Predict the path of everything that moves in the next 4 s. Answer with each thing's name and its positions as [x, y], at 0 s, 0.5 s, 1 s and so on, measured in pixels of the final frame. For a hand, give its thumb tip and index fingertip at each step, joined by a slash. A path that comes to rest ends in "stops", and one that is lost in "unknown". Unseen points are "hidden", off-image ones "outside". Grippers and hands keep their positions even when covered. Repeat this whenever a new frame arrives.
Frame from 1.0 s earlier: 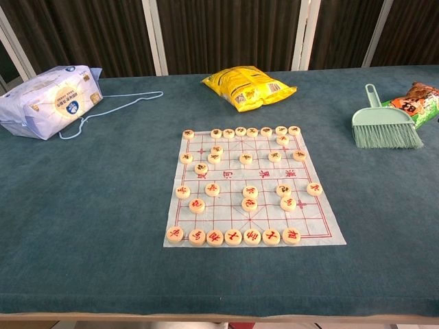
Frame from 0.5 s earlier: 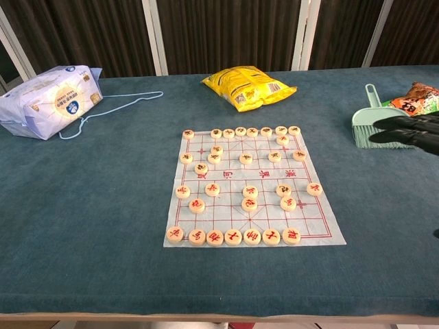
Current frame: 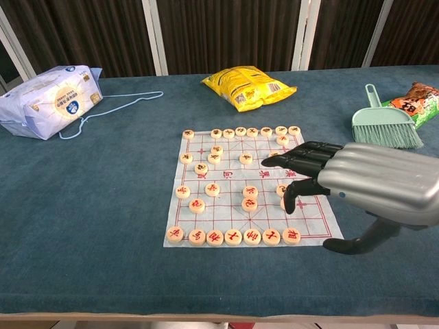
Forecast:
round xiangqi piece with red elephant character: [292, 236] [292, 236] [292, 236] [292, 236] [295, 229] [316, 208] [326, 199] [323, 203] [323, 203]
silver and black robot hand: [324, 244]/[289, 212] [314, 240]/[292, 217] [307, 244]/[287, 223] [302, 244]/[285, 227] [304, 237]/[289, 221] [324, 214]/[311, 199] [333, 203]/[320, 189] [335, 201]/[315, 180] [342, 194]/[313, 162]

